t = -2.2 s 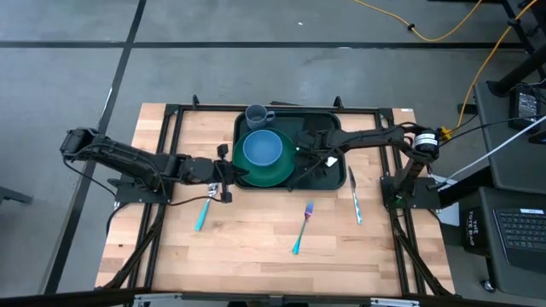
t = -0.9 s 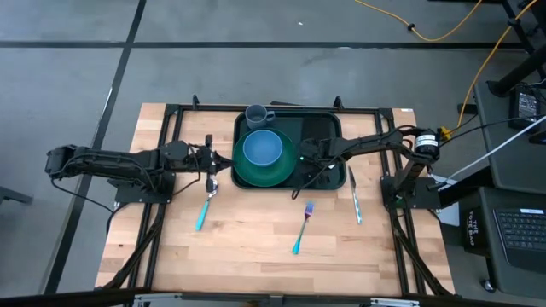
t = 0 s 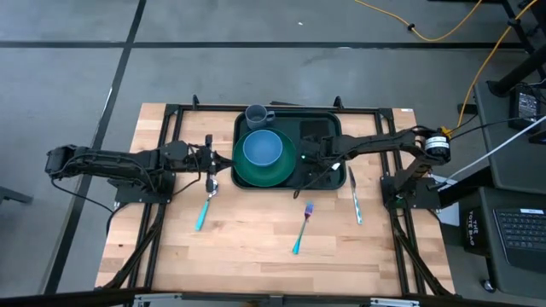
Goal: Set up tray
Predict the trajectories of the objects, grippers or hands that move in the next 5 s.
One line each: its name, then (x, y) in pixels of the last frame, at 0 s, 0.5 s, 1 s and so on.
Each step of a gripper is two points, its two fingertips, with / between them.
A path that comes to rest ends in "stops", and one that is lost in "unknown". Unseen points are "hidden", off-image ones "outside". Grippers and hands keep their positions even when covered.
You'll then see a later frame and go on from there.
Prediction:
robot's left gripper: (236, 163)/(236, 163) (236, 163)/(236, 163) (236, 162)/(236, 162) (223, 164)/(223, 164) stops
robot's right gripper: (309, 163)/(309, 163) (300, 165)/(300, 164) (300, 194)/(300, 194) (303, 210)/(303, 210) (307, 215)/(308, 214) (306, 215)/(307, 214) (302, 216)/(307, 214) (304, 219)/(314, 218) stops

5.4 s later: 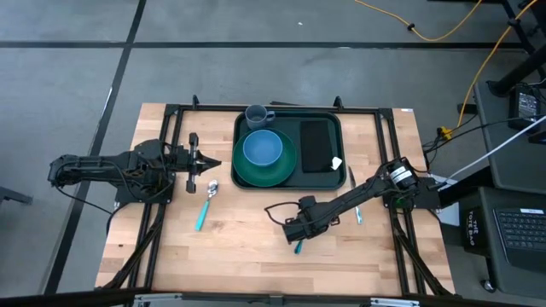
fork with teal handle: (305, 229) (307, 230) (309, 231) (311, 232) (311, 232) (311, 231) (311, 230) hidden hidden hidden (321, 154)
robot's right gripper: (307, 223)/(314, 222) (310, 223)/(313, 222) (310, 225)/(313, 224) (309, 226)/(313, 224) (309, 225)/(310, 225) (309, 225)/(310, 225) (309, 218)/(309, 218) (315, 189)/(316, 188) (323, 184)/(323, 183) (313, 170)/(313, 170) (315, 148)/(315, 147)

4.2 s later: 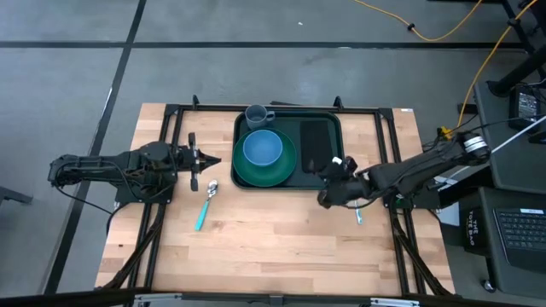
fork with teal handle: hidden hidden (321, 151) (321, 142) (319, 139) (318, 140) stops
robot's right gripper: (320, 178)/(321, 177) (313, 161)/(313, 161) (320, 143)/(320, 143) (318, 133)/(318, 133) (318, 133)/(319, 132) (317, 139)/(318, 139) stops

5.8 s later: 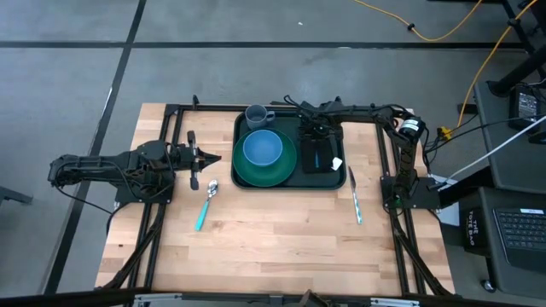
robot's left gripper: (222, 158)/(222, 158) (222, 158)/(222, 158) (222, 158)/(222, 158) (221, 156)/(221, 157) (221, 161)/(221, 161) (223, 166)/(223, 167) (225, 168)/(225, 169) (223, 170)/(223, 173) (218, 177)/(216, 183) stops
robot's right gripper: (316, 140)/(316, 140) (315, 140)/(318, 140) (314, 138)/(317, 138) (315, 129)/(318, 129) (315, 132)/(315, 132) (297, 158)/(298, 157) (296, 162)/(296, 161) (294, 167)/(295, 166) stops

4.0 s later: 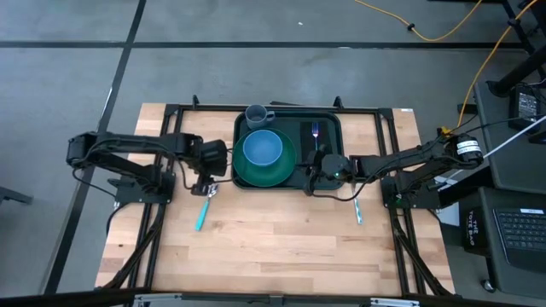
spoon with teal handle: (206, 205) (206, 205) (206, 205) (206, 205) (206, 206) (207, 206) (209, 207) (216, 206) (229, 198) (230, 198) (225, 205)

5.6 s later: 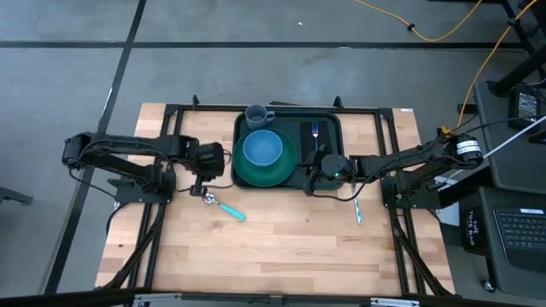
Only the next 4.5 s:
spoon with teal handle: (224, 207) (224, 207) (224, 207) (224, 207) (224, 208) (224, 208) (222, 207) (221, 206) (236, 175) (253, 164)
robot's left gripper: (215, 178)/(215, 178) (216, 182)/(216, 182) (219, 184)/(217, 188) (221, 191)/(218, 200) (218, 198)/(214, 206) (217, 200)/(214, 207) (215, 204)/(214, 205) (217, 202)/(217, 202) (229, 170)/(228, 170) (253, 152)/(253, 152)
robot's right gripper: (295, 167)/(295, 166) (294, 167)/(295, 166) (294, 167)/(295, 166) (295, 167)/(295, 166) (294, 167)/(295, 166) (295, 167)/(295, 166) (295, 167)/(295, 166) (295, 167)/(295, 166) (293, 167)/(294, 165) (295, 152)/(296, 150)

